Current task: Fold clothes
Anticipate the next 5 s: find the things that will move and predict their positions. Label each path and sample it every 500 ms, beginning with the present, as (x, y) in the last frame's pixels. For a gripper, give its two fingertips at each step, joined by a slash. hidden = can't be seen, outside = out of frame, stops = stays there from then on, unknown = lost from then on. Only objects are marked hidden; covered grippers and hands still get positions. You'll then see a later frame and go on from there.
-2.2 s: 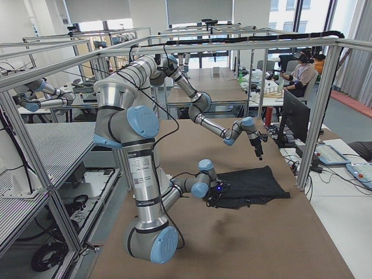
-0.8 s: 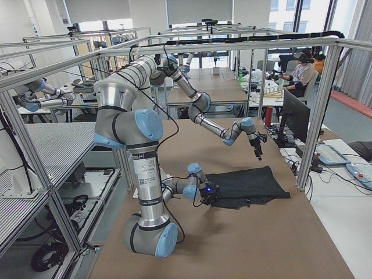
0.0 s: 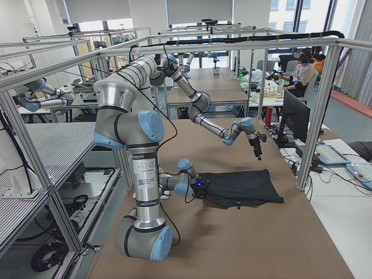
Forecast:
black T-shirt: (239, 188) (237, 189) (234, 190) (231, 191) stops
left gripper: (203, 199)/(201, 199) (202, 196)/(199, 195) (201, 193)/(196, 191) (201, 189)/(195, 188) (203, 182)/(201, 184) (201, 183)/(198, 185) (198, 185)/(195, 187) (195, 187)/(192, 189) (192, 191)/(190, 192) (189, 195)/(187, 196) (187, 199)/(184, 199)

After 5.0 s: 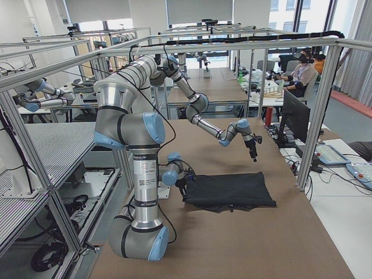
left gripper: (187, 199)/(184, 199) (186, 201)/(183, 203) (203, 196)/(200, 198) (213, 202)/(210, 204) (221, 208)/(219, 209) (225, 213)/(222, 214) (228, 218)/(225, 219) (227, 211)/(223, 212) (218, 206)/(215, 207) (205, 205)/(202, 206) (199, 205)/(195, 206)

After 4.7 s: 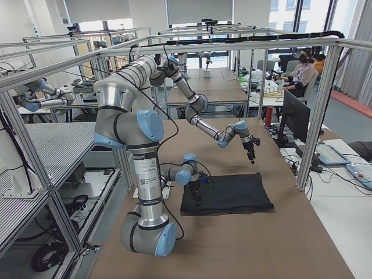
left gripper: (201, 204)/(198, 205) (197, 206)/(194, 207) (195, 208)/(192, 209) (194, 210)/(191, 211) (193, 213)/(190, 214) (201, 211)/(197, 212) (210, 208)/(206, 209) (214, 211)/(210, 212) (221, 220)/(217, 221) (226, 222)/(223, 224) (231, 219)/(228, 220)

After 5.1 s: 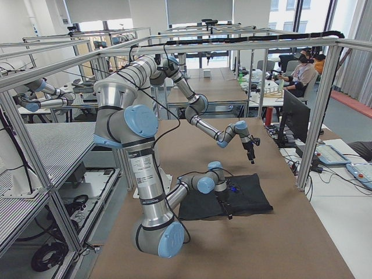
black T-shirt: (224, 197) (224, 197) (224, 197) (224, 197) (225, 197) (225, 198) (225, 198) (227, 195) (230, 192) (232, 189) (233, 188)
left gripper: (233, 218)/(229, 219) (244, 220)/(240, 222) (255, 223)/(251, 224) (266, 225)/(262, 226) (265, 222)/(261, 223) (263, 218)/(259, 219) (263, 218)/(259, 219) (263, 218)/(259, 219) (263, 218)/(259, 219) (263, 218)/(259, 219) (252, 212)/(248, 213)
right gripper: (252, 164)/(254, 163) (251, 164)/(254, 163) (251, 164)/(253, 163) (251, 164)/(253, 163) (243, 170)/(246, 168) (235, 175)/(237, 174) (233, 177)/(235, 176) (235, 173)/(238, 172) (238, 170)/(240, 169) (240, 167)/(242, 165) (238, 161)/(240, 160)

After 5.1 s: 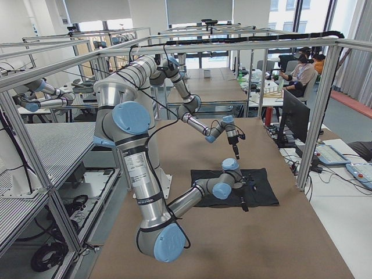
left gripper: (248, 210)/(245, 212) (224, 202)/(221, 203) (210, 198)/(205, 199) (207, 197)/(202, 198) (206, 197)/(202, 199) (206, 198)/(201, 199) (206, 198)/(201, 199) (206, 198)/(201, 199) (202, 198)/(197, 199) (198, 199)/(192, 199) (199, 200)/(194, 200)
right gripper: (237, 160)/(239, 159) (219, 157)/(223, 157) (206, 162)/(209, 162) (200, 165)/(205, 165) (196, 167)/(201, 167) (192, 170)/(198, 169) stops

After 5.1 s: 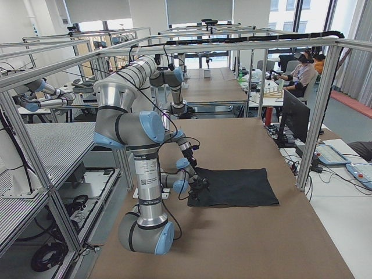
black T-shirt: (233, 188) (233, 188) (233, 188) (232, 188) (229, 187) (226, 186) (223, 186) (219, 187) (222, 188) (228, 188) (234, 189)
left gripper: (199, 200)/(194, 200) (200, 200)/(196, 200) (200, 201)/(197, 201) (200, 200)/(198, 200) (197, 195)/(195, 195) (194, 189)/(193, 189) (193, 184)/(191, 184) (193, 179)/(192, 179) (203, 179)/(201, 179) (219, 182)/(218, 182) (235, 186)/(234, 186)
right gripper: (194, 169)/(195, 168) (194, 169)/(195, 168) (194, 169)/(195, 168) (193, 168)/(195, 167) (193, 164)/(194, 163) (192, 160)/(193, 159) (195, 155)/(197, 155) (204, 151)/(205, 151) (216, 151)/(218, 150) (231, 154)/(233, 153) (246, 157)/(248, 156)

